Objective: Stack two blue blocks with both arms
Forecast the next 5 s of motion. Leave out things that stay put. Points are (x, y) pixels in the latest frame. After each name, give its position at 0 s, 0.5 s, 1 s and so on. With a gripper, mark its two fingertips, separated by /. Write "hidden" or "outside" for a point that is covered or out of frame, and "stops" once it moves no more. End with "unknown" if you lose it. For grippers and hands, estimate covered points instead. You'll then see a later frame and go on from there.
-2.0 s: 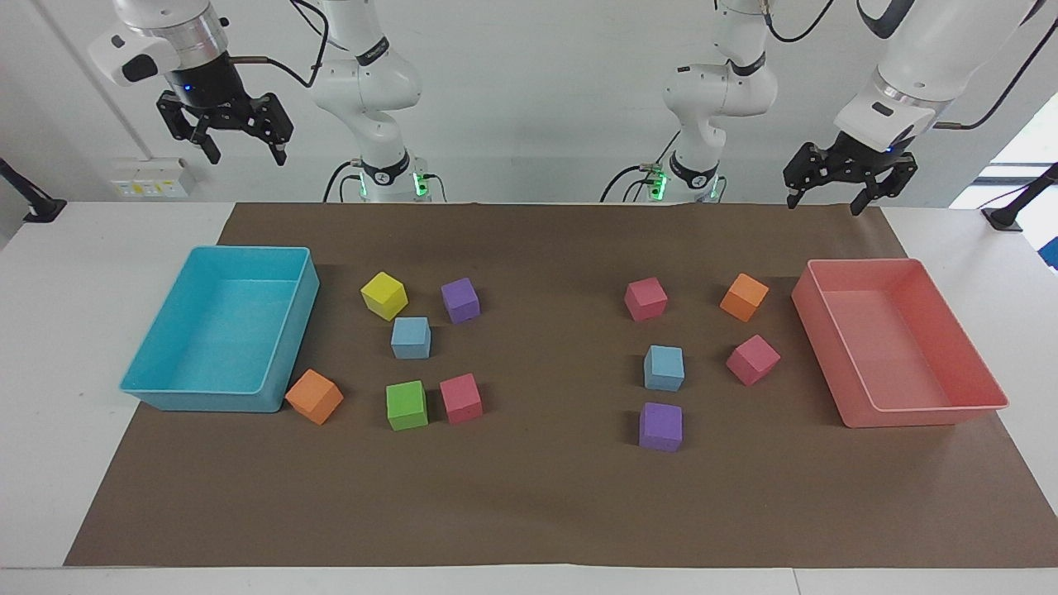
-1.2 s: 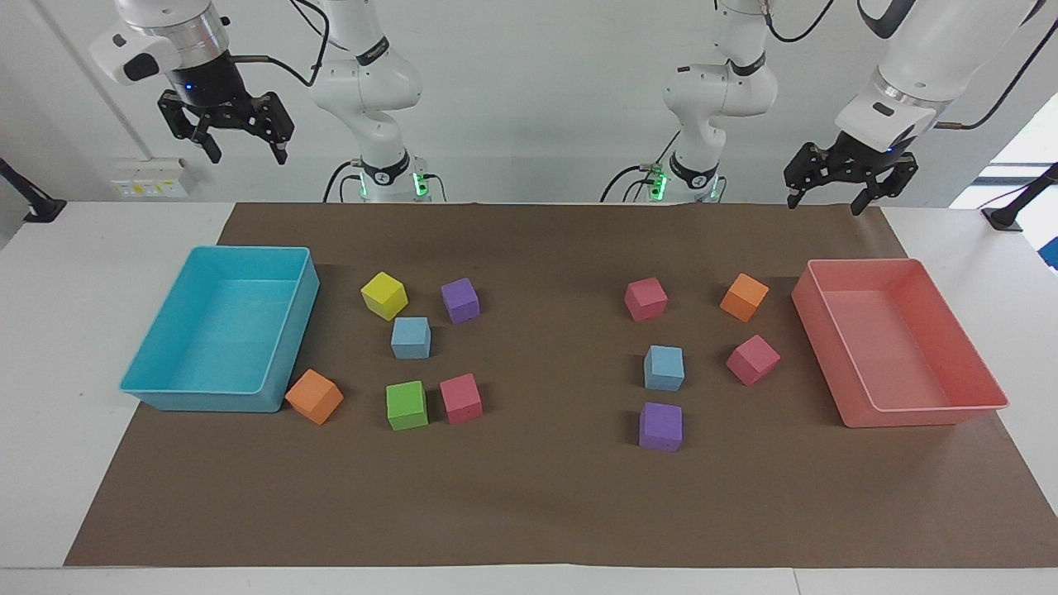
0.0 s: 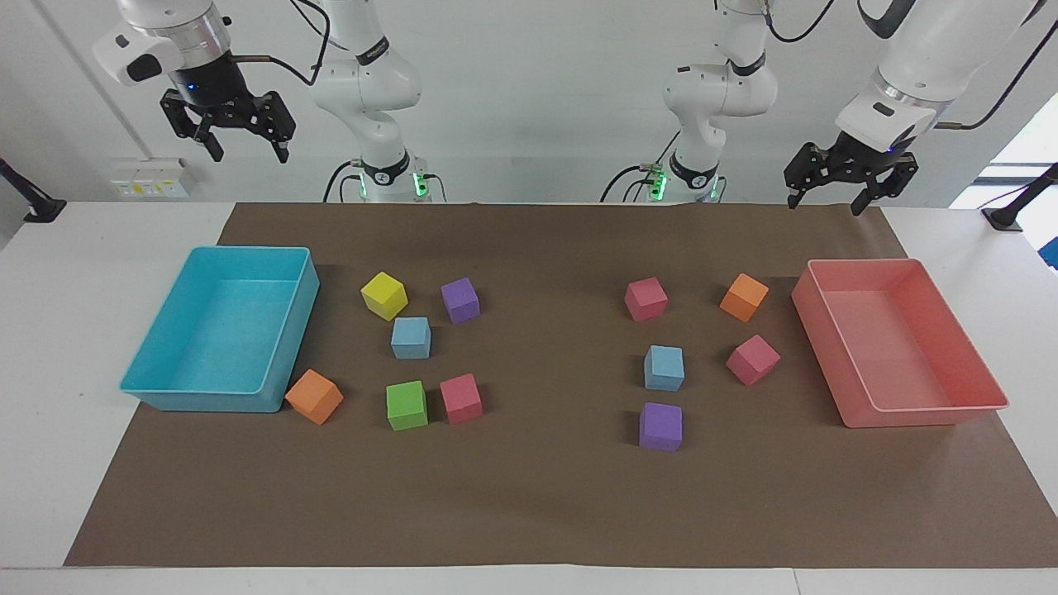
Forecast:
robot's right gripper: (221, 156)/(282, 158) (229, 158)/(289, 160) (244, 178)/(303, 178) (269, 208)/(328, 206) (314, 257)/(369, 255) (356, 307)/(405, 308) (373, 324)/(420, 324) (384, 331)/(428, 332) stops

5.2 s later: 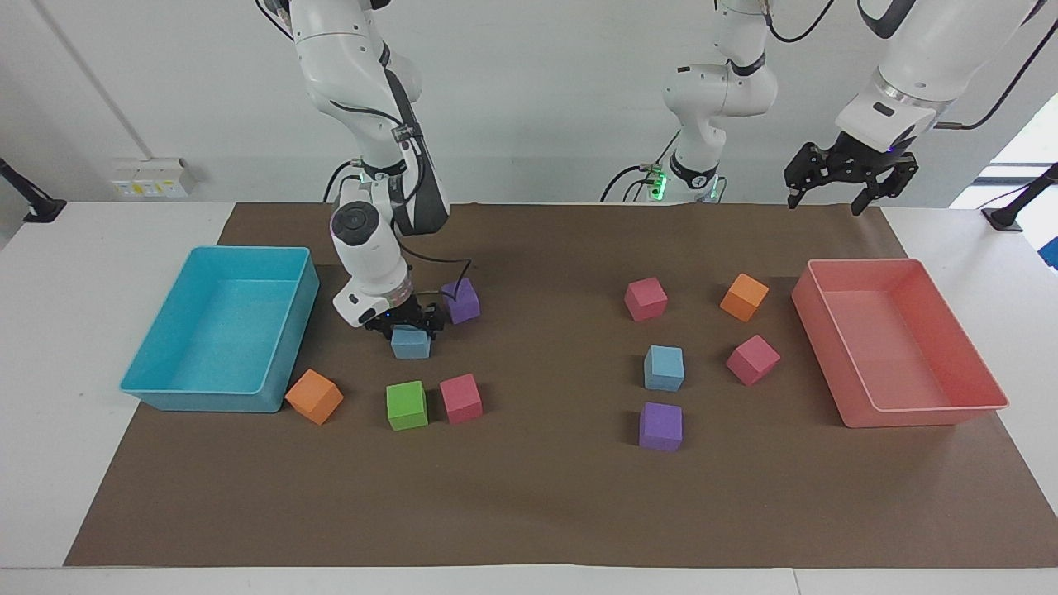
blue block: (412, 337) (409, 337) (410, 322) (413, 304) (472, 306) (528, 316) (556, 325) (565, 329) stops
robot's right gripper: (390, 337)/(431, 338) (398, 340)/(426, 340) (396, 335)/(424, 335) (399, 303)/(430, 302) (456, 304)/(487, 303) (521, 312)/(550, 314) (538, 325)/(567, 326) (552, 332)/(580, 332) (547, 335)/(574, 335) (545, 335)/(573, 335) (536, 334)/(579, 333)

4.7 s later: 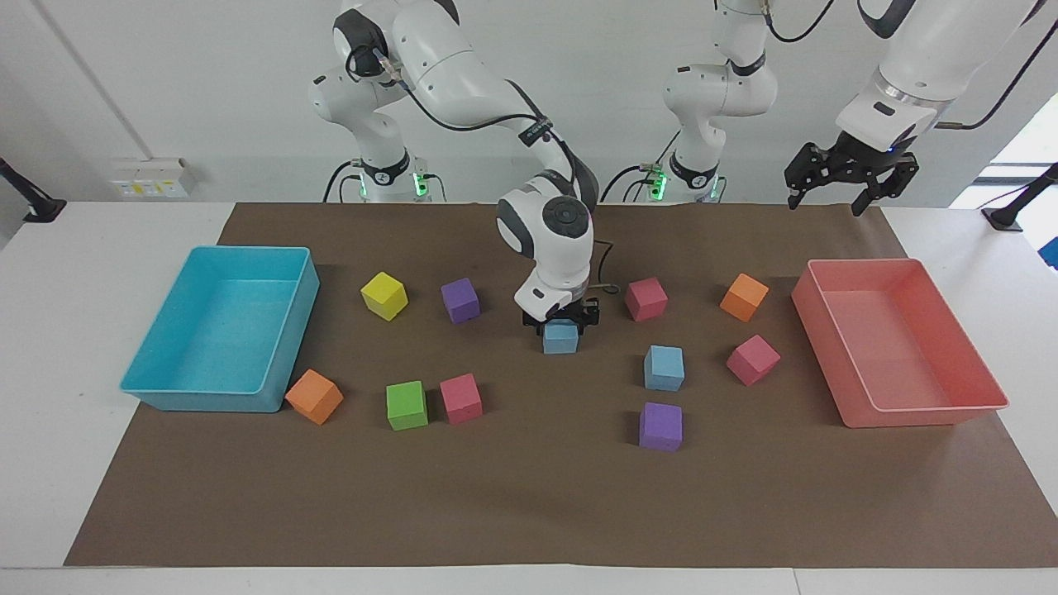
blue block: (665, 367) (665, 367) (665, 367) (665, 367) (665, 367) (665, 367) (665, 367) (665, 367) (664, 367) (662, 359) (635, 341)
robot's left gripper: (797, 205)/(856, 210) (797, 216)/(858, 222) (746, 269)/(804, 277) (696, 301)/(749, 311) (652, 329)/(701, 338) (646, 350)/(693, 359) (643, 360)/(689, 369) (639, 364)/(684, 372) (646, 369)/(674, 374) (648, 368)/(676, 372) (617, 340)/(647, 340)
robot's right gripper: (540, 334)/(577, 334) (533, 327)/(578, 326) (509, 311)/(558, 312) (491, 309)/(540, 306) (491, 325)/(533, 315) (507, 331)/(522, 327) (520, 330)/(520, 330) stops

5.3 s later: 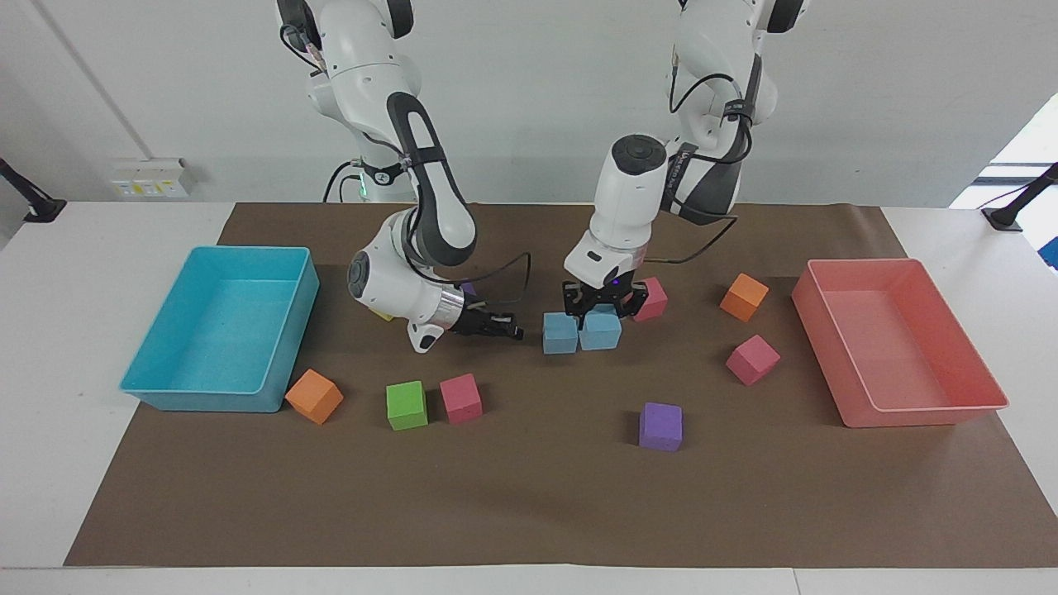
blue block: (600, 327) (579, 322) (564, 319) stops
robot's left gripper: (582, 329)/(611, 329) (553, 325)/(582, 325) (546, 320)/(575, 321) (549, 320)/(578, 321) (547, 319)/(577, 319) (544, 316)/(573, 317) (544, 317)/(575, 317) (544, 317)/(577, 317) (539, 315)/(584, 315) (573, 299)/(621, 299) (693, 258)/(747, 264)

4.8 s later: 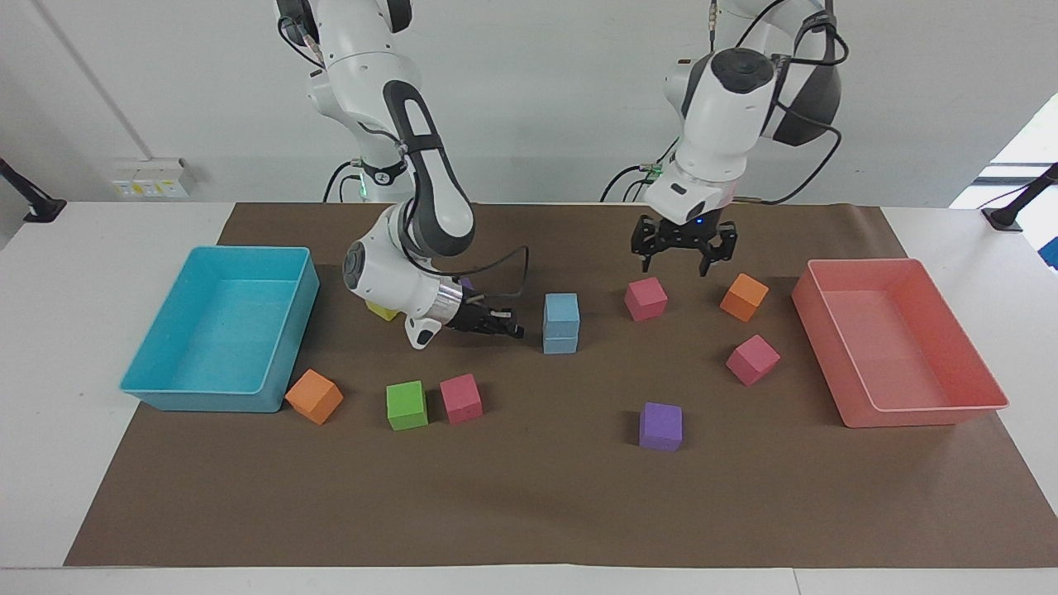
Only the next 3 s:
robot's left gripper: (643, 271)/(696, 275) (740, 243)/(797, 249) (798, 210)/(861, 216) (805, 203)/(865, 208) (807, 205)/(868, 210) stops
robot's right gripper: (520, 336)/(521, 336) (472, 333)/(499, 328) (402, 324)/(449, 317) (359, 314)/(412, 309) (287, 250)/(345, 250) (255, 210)/(314, 212) (235, 196)/(297, 195)

